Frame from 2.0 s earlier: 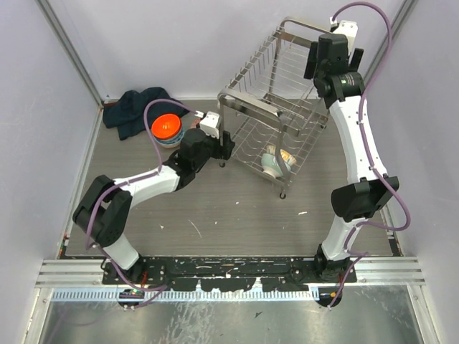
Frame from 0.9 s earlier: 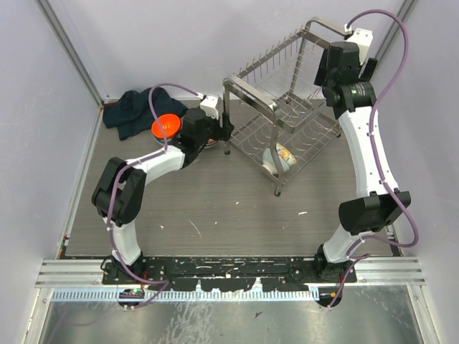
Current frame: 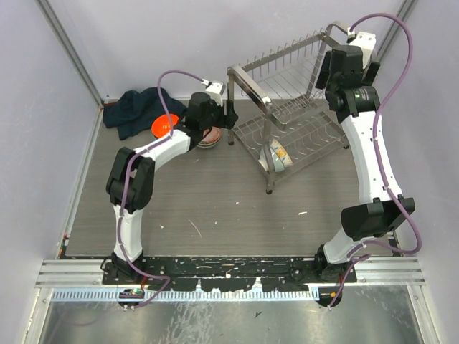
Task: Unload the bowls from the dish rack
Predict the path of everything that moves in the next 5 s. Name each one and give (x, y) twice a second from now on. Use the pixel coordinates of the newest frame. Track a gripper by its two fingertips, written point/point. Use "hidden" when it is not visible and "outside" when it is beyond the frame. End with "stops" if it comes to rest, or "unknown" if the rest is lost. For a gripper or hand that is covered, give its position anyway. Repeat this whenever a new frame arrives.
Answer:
yellow floral bowl: (280, 153) (276, 151) (271, 149) (271, 149) (271, 149) (271, 149) (271, 149) (271, 149) (271, 149) (262, 140) (259, 137)
pale green bowl: (271, 159) (268, 155) (263, 152) (263, 152) (263, 152) (263, 152) (263, 152) (263, 152) (263, 152) (252, 141) (250, 138)
robot's left gripper: (222, 112)/(236, 116) (224, 106)/(238, 109) (224, 100)/(239, 103) (216, 105)/(231, 108) (204, 97)/(220, 99) (193, 113)/(211, 115) (227, 138)/(244, 146) (241, 131)/(257, 140) (242, 125)/(259, 135) (231, 109)/(247, 117) (232, 105)/(248, 113)
robot's right gripper: (330, 79)/(358, 87) (327, 77)/(355, 85) (322, 77)/(351, 84) (326, 73)/(356, 80) (326, 74)/(358, 81) (293, 117)/(325, 117) (290, 158)/(318, 157) (294, 161)/(319, 162) (286, 161)/(307, 163) (279, 155)/(297, 156) (267, 143)/(281, 143)

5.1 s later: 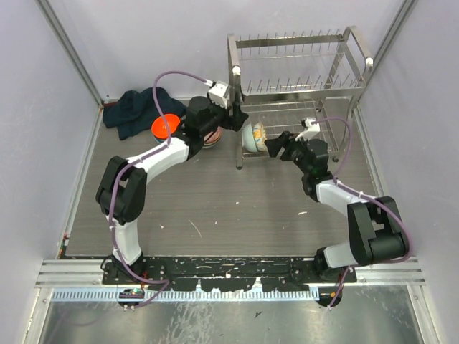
robot's left gripper: (231, 108)/(247, 115) (217, 128)/(232, 134) (208, 143)/(224, 149) (205, 145)/(221, 150) (204, 146)/(219, 150) (203, 145)/(219, 150) (202, 145)/(218, 150) (201, 146)/(217, 150) stops
robot's right gripper: (266, 141)/(281, 141) (261, 135)/(272, 135) (257, 133)/(263, 133) (259, 131)/(261, 131) (259, 129)/(262, 129) (258, 132)/(261, 132) (259, 132)/(260, 132) (260, 130)/(261, 130) (261, 128)/(262, 128) (265, 126)/(265, 126) (268, 123)/(268, 123)

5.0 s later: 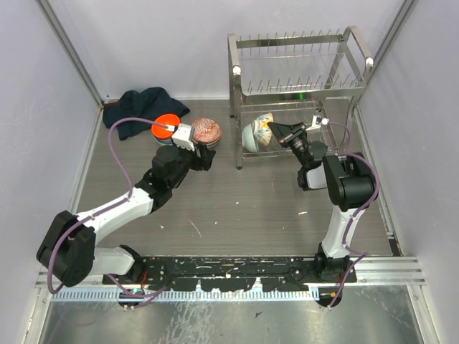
yellow floral bowl: (263, 129) (265, 125) (266, 134) (242, 150) (196, 131) (201, 126) (207, 122) (210, 123) (206, 128) stops
robot's left gripper: (199, 146)/(215, 150) (194, 143)/(210, 146) (186, 146)/(203, 147) (170, 147)/(190, 146) (146, 156)/(170, 150) (132, 163)/(156, 155) stops
robot's right gripper: (268, 123)/(268, 123) (272, 120)/(273, 120) (269, 130)/(270, 130) (243, 154)/(244, 153) (190, 140)/(191, 138) (181, 130)/(183, 129) (194, 126)/(195, 125) (195, 128)/(197, 127) (192, 130)/(193, 129) (187, 133)/(194, 128) (186, 131)/(195, 124)

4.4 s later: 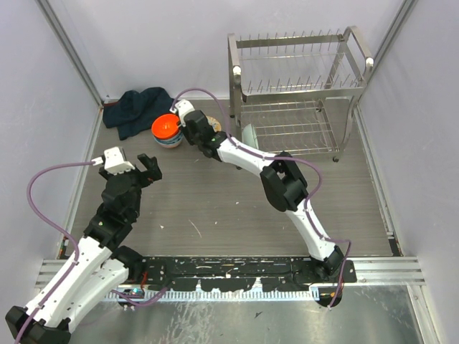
robot's left gripper: (129, 165)/(154, 157) (129, 165)/(154, 157) (131, 164)/(156, 157) (137, 163)/(161, 158) (141, 162)/(165, 157) (143, 161)/(167, 157) stops
robot's right gripper: (188, 133)/(194, 129) (187, 132)/(196, 125) (206, 153)/(219, 145) (259, 150)/(273, 148) (262, 147)/(273, 147) (257, 142)/(266, 141) (252, 135)/(259, 133) (249, 136)/(253, 135) stops

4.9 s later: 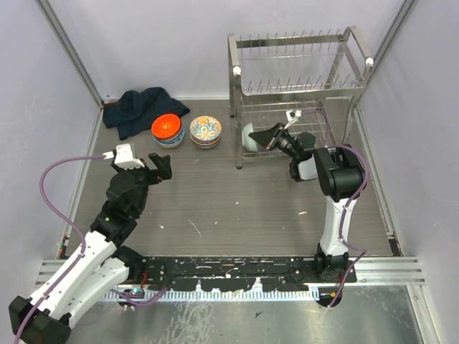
pale green bowl: (250, 138) (249, 137) (249, 136) (248, 135) (244, 131) (241, 129) (236, 134) (230, 141) (225, 146) (220, 134) (215, 122)
robot's left gripper: (144, 159)/(168, 155) (143, 159)/(167, 155) (142, 159)/(166, 155) (142, 159)/(166, 155) (141, 158)/(165, 154) (141, 158)/(165, 154) (141, 158)/(165, 154) (140, 159)/(165, 155) (140, 164)/(164, 160) (132, 165)/(158, 160) (131, 165)/(157, 161)
robot's right gripper: (249, 134)/(250, 134) (250, 131)/(251, 131) (251, 129)/(251, 130) (251, 128)/(251, 128) (249, 127)/(249, 128) (245, 123)/(245, 123) (254, 115)/(254, 115) (260, 124)/(261, 124) (212, 149)/(213, 148) (168, 131)/(170, 130) (186, 125)/(188, 124)

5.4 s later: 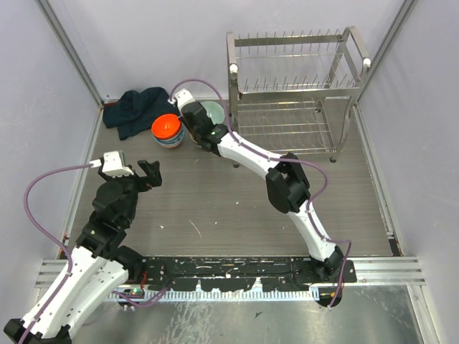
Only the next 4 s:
pale green bowl: (210, 114) (207, 120) (206, 125) stops
robot's left gripper: (132, 165)/(157, 161) (133, 165)/(158, 161) (133, 165)/(158, 161) (133, 165)/(158, 161) (132, 165)/(158, 161) (131, 162)/(156, 157) (136, 161)/(161, 157) (137, 163)/(161, 160) (141, 162)/(164, 158)
robot's right gripper: (194, 120)/(196, 119) (191, 125)/(193, 124) (191, 131)/(192, 130) (190, 131)/(192, 129) (186, 132)/(194, 127) (180, 132)/(201, 118) (239, 160)/(266, 154) (267, 166)/(294, 165) (271, 169)/(298, 168)

